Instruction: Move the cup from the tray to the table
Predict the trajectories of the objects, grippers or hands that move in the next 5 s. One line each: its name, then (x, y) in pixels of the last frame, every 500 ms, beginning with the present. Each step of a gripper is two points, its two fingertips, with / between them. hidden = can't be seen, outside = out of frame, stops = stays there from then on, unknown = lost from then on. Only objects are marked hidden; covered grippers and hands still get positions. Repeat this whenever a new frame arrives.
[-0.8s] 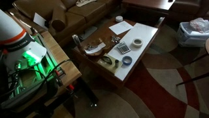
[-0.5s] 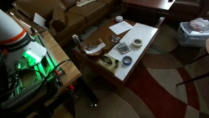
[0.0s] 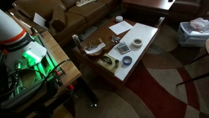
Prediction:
gripper: outside outside outside outside (68, 4)/outside (72, 8)/(71, 4) (75, 18)/(76, 14) (77, 32)/(79, 28) (77, 36)/(79, 32) (79, 45)/(81, 40) (82, 45)/(83, 40)

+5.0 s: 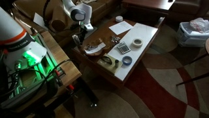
small metal measuring cup: (90, 48) (90, 48) (91, 48) (92, 47) (92, 42) (94, 40) (101, 42) (108, 45) (112, 48) (112, 51) (111, 52)
gripper: (82, 45)/(83, 40) (87, 47)/(87, 42) (91, 50)/(91, 45) (92, 51)/(92, 49) (90, 47)/(90, 46) (92, 41)/(92, 40) (105, 39)/(105, 39) (111, 47)/(111, 47) (113, 49)/(113, 49) (109, 54)/(109, 53) (109, 54)/(110, 52)

